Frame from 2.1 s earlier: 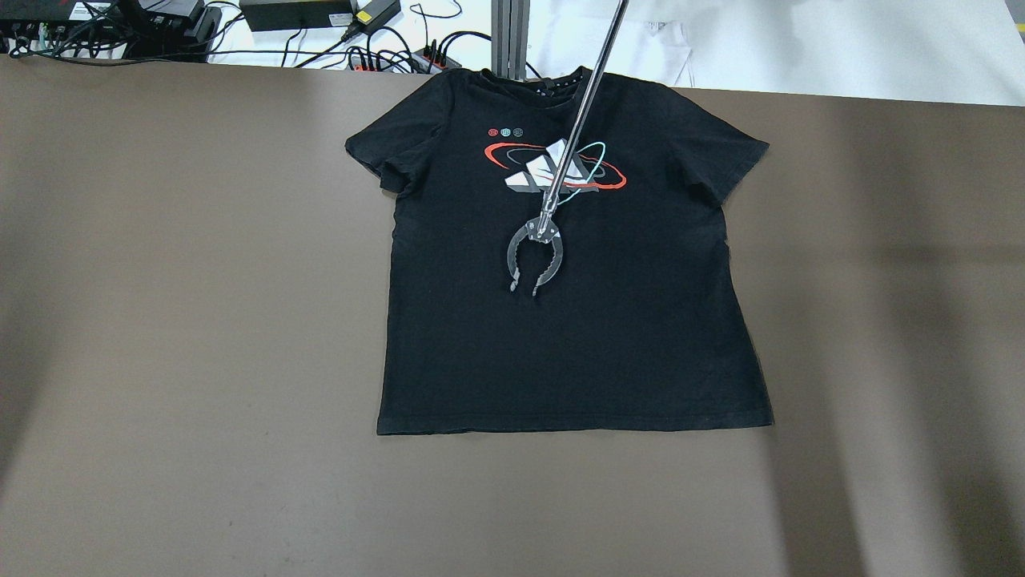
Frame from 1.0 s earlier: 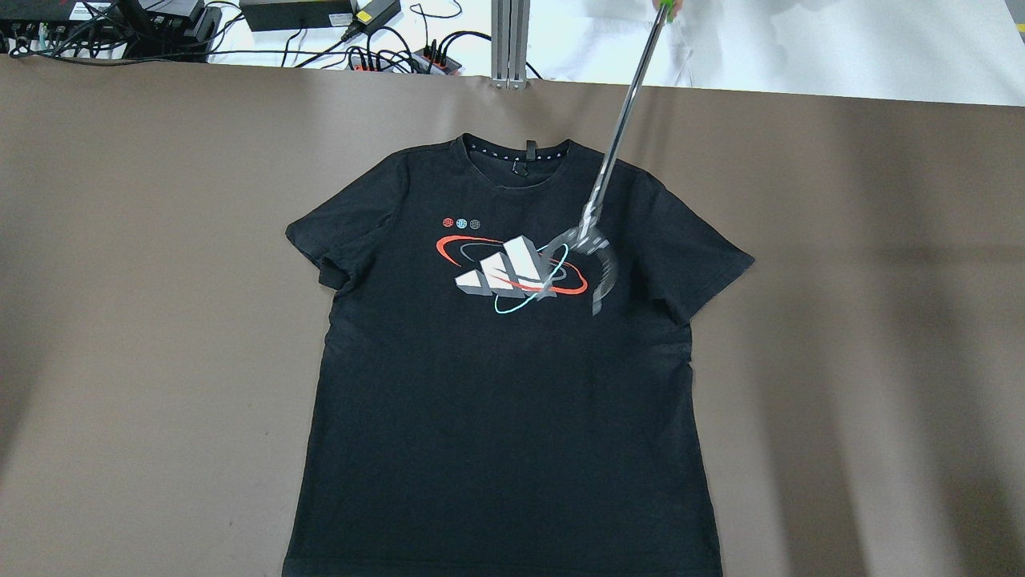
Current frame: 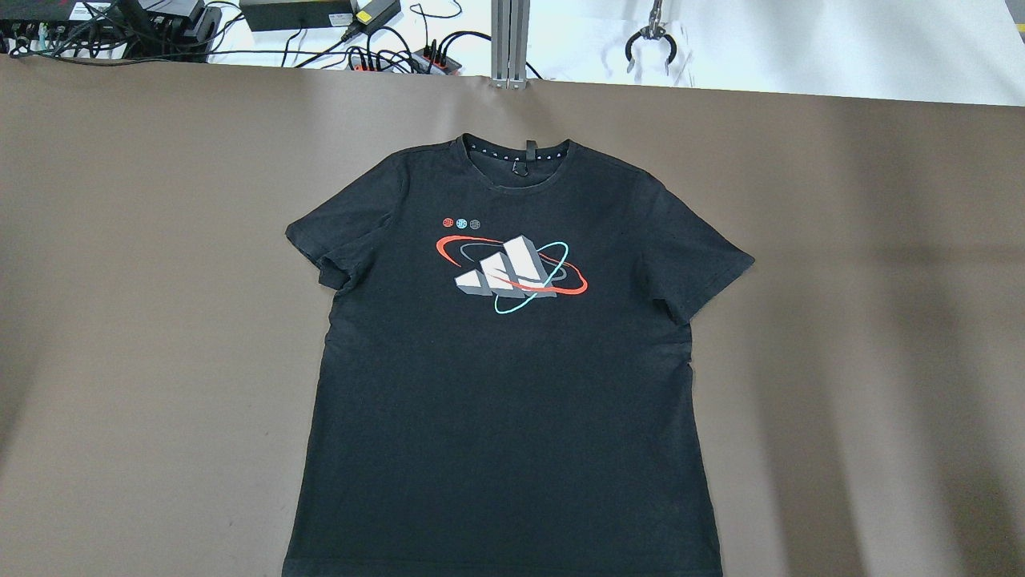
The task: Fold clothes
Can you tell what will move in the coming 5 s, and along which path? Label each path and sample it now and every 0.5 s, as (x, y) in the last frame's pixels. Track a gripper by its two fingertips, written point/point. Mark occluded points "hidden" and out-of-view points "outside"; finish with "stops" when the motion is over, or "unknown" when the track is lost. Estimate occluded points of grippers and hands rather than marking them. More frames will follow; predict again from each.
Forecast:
robot's right gripper: outside (1019, 228)/outside (841, 236)/(893, 242) (763, 248)/(808, 253) (742, 252)/(784, 256) (738, 254)/(770, 257) (749, 256)/(750, 256) (717, 237)/(718, 237) (633, 239)/(633, 239) (605, 237)/(606, 237) (598, 234)/(604, 236)

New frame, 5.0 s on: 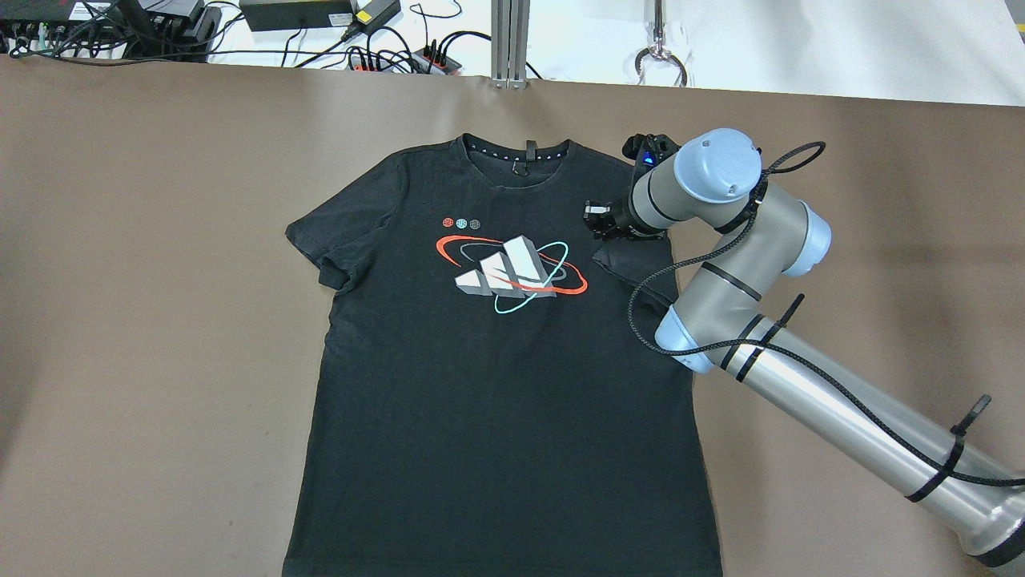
robot's left gripper: outside outside (51, 187)/(99, 204) (194, 217)/(230, 225) (262, 228)/(289, 234) (283, 234)/(302, 238) (289, 233)/(299, 235) (308, 200)/(309, 200) (382, 203)/(383, 203) (432, 226)/(433, 226) (434, 226)/(435, 226)
robot's right gripper: (597, 234)/(604, 236) (569, 225)/(608, 237) (571, 232)/(621, 248) (573, 233)/(624, 248) (574, 231)/(625, 247) (576, 232)/(626, 248) (577, 232)/(627, 249) (582, 236)/(632, 252) (597, 246)/(647, 261) (607, 252)/(657, 267) (608, 253)/(657, 268)

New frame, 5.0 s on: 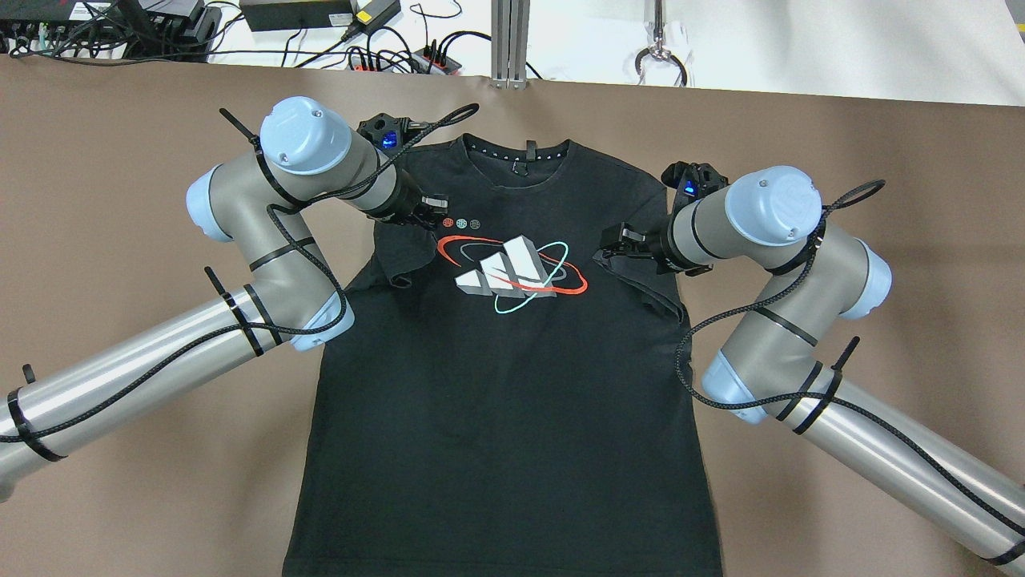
robot's left gripper: (434, 226)/(435, 226) (404, 240)/(441, 233) (397, 271)/(449, 262) (346, 316)/(398, 303) (317, 342)/(369, 329) (312, 342)/(365, 329) (303, 347)/(355, 331) (256, 450)/(310, 428) (263, 533)/(306, 516) (274, 565)/(301, 555) (274, 571)/(297, 562)
robot's right gripper: (608, 253)/(657, 268) (598, 274)/(646, 293) (606, 346)/(656, 369) (675, 453)/(721, 483) (706, 564)/outside outside (719, 575)/outside outside outside outside outside

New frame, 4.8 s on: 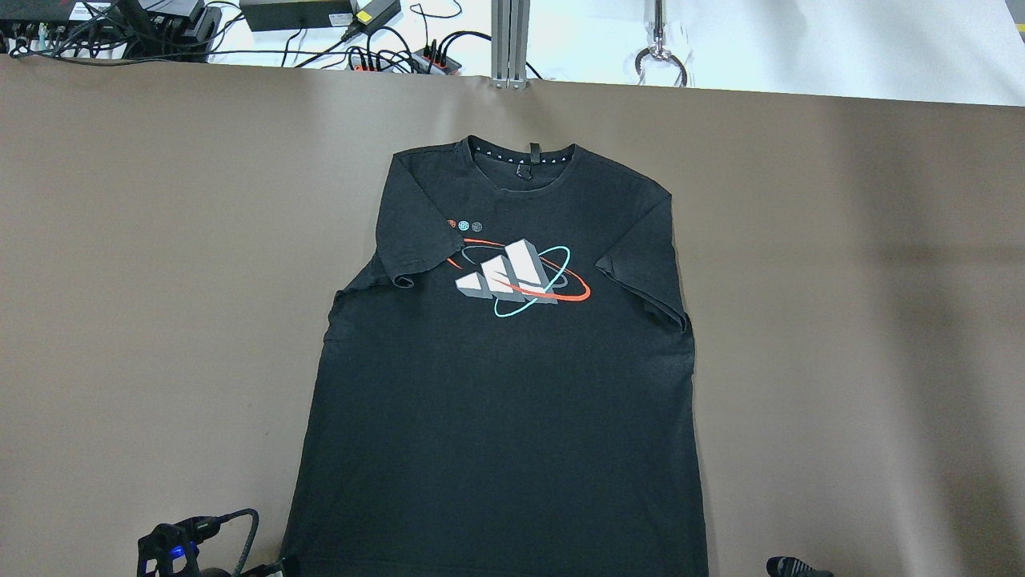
black printed T-shirt: (511, 372) (511, 372) (511, 372) (511, 365) (515, 325) (519, 286) (520, 270) (520, 256) (519, 249) (507, 241) (506, 239)
robot's left gripper: (276, 570)/(299, 561) (275, 572)/(296, 564) (285, 570)/(287, 569) (295, 532)/(297, 532) (298, 392)/(300, 392) (300, 268)/(302, 267) (316, 191)/(317, 190) (337, 159)/(338, 159) (347, 155)/(348, 154) (337, 144)/(339, 143) (318, 141)/(341, 130)
robot's right gripper: outside outside outside (702, 562)/(703, 563) (720, 412)/(720, 412) (745, 291)/(745, 291) (741, 205)/(742, 205) (729, 183)/(729, 183) (716, 175)/(716, 175) (693, 147)/(696, 148) (667, 146)/(699, 162)

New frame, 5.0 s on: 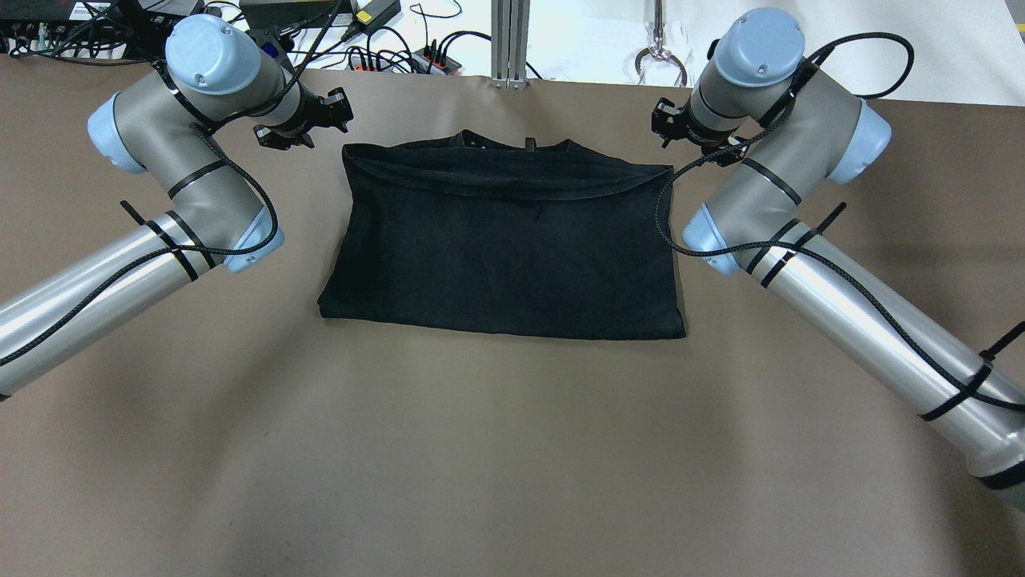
black printed T-shirt: (506, 239) (506, 239) (506, 239) (508, 241) (519, 261) (533, 326) (543, 378) (548, 401) (548, 401) (548, 401) (540, 396)
robot's left gripper: (317, 141)/(341, 130) (307, 137)/(344, 119) (304, 131)/(342, 112) (305, 125)/(342, 106) (305, 122)/(343, 103) (303, 120)/(341, 100) (313, 125)/(352, 105) (319, 212)/(359, 190) (342, 310)/(380, 289) (334, 339)/(369, 319) (349, 333)/(359, 327)
robot's right gripper: (667, 146)/(699, 163) (654, 252)/(690, 273) (659, 299)/(693, 319) (667, 315)/(687, 330) (683, 347)/(683, 348) (636, 480)/(637, 481) outside outside (595, 492)/(654, 533) (593, 481)/(652, 522) (590, 480)/(649, 521)

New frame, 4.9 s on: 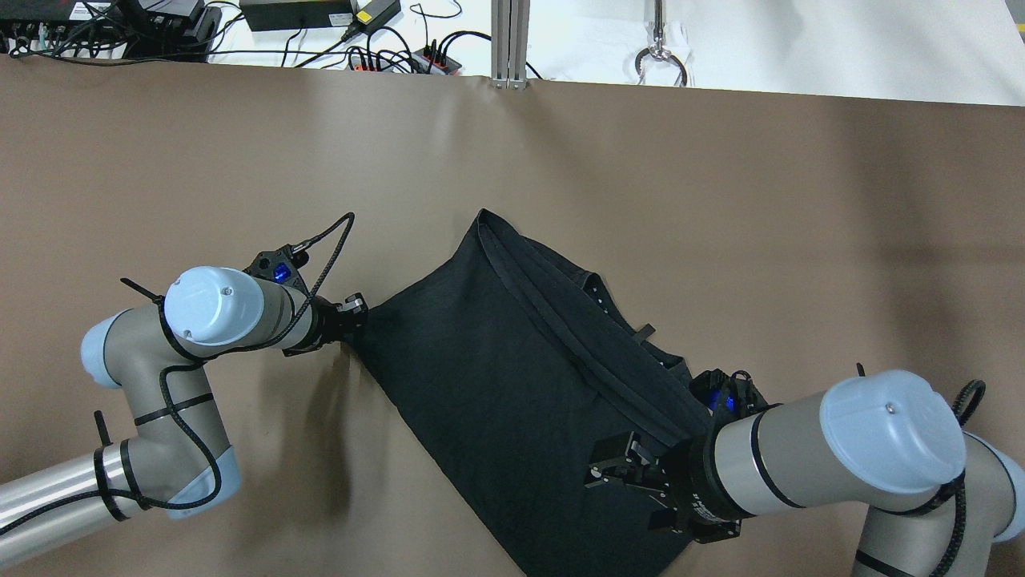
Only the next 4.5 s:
black printed T-shirt: (548, 401) (513, 380) (480, 336) (464, 299) stops
robot's left gripper: (342, 337)/(364, 324) (334, 292)/(336, 291) (353, 170)/(355, 170) (406, 106)/(409, 105) (407, 85)/(440, 72) (348, 110)/(398, 95) (316, 123)/(366, 110) (306, 126)/(357, 112) stops
robot's right gripper: (590, 481)/(649, 522) (592, 468)/(649, 509) (593, 450)/(649, 491) (598, 429)/(652, 469) (568, 404)/(623, 434) (514, 419)/(573, 413) (476, 418)/(525, 398) (500, 416)/(525, 403) (522, 418)/(546, 405) (526, 424)/(546, 413)

